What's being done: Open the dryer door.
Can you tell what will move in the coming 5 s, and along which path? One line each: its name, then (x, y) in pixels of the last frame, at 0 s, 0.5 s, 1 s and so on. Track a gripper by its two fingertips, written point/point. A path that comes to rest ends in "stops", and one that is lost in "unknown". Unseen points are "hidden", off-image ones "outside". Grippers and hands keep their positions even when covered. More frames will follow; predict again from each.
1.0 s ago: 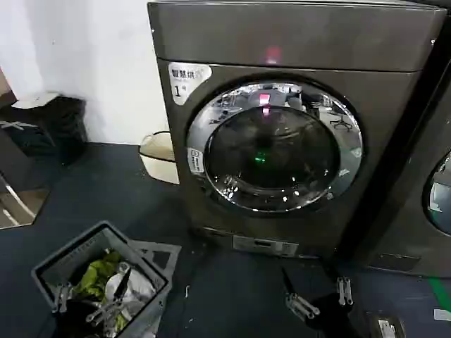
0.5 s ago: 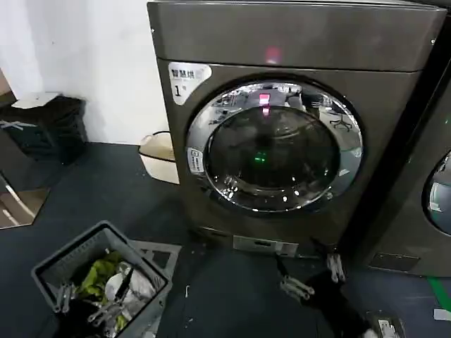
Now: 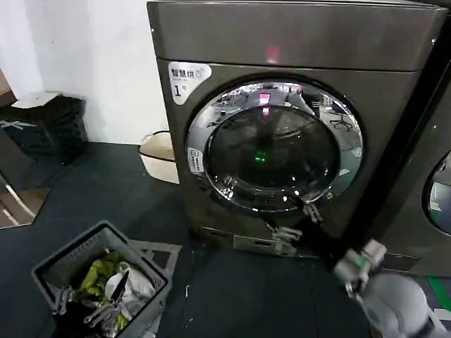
round chrome-rimmed dryer door: (275, 146) (275, 146) (274, 148) (274, 149) (273, 153) (272, 168) (282, 190) (297, 207) (335, 229) (368, 232) (399, 229)
left gripper: (76, 272)/(128, 270) (75, 272)/(126, 270) (76, 266)/(124, 268) (77, 259)/(122, 266) (82, 249)/(122, 260) (106, 226)/(134, 237) (137, 200)/(156, 212) (213, 206)/(229, 229) (283, 222)/(293, 256) (332, 223)/(346, 258) (376, 219)/(396, 254)
right gripper: (258, 212)/(285, 193) (225, 187)/(249, 172) (209, 189)/(231, 171) (193, 190)/(214, 170) (183, 199)/(200, 175) (198, 241)/(206, 208) (232, 293)/(233, 249) (341, 273)/(347, 230) outside outside outside

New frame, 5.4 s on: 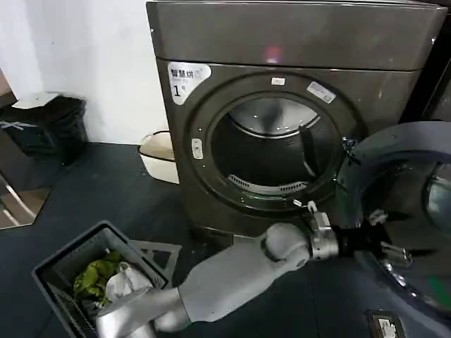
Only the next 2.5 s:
left gripper: (412, 216)/(437, 251) (352, 183)/(371, 217) (249, 189)/(268, 218) (177, 223)/(196, 246) (116, 246)/(116, 275) (107, 261)/(100, 297)

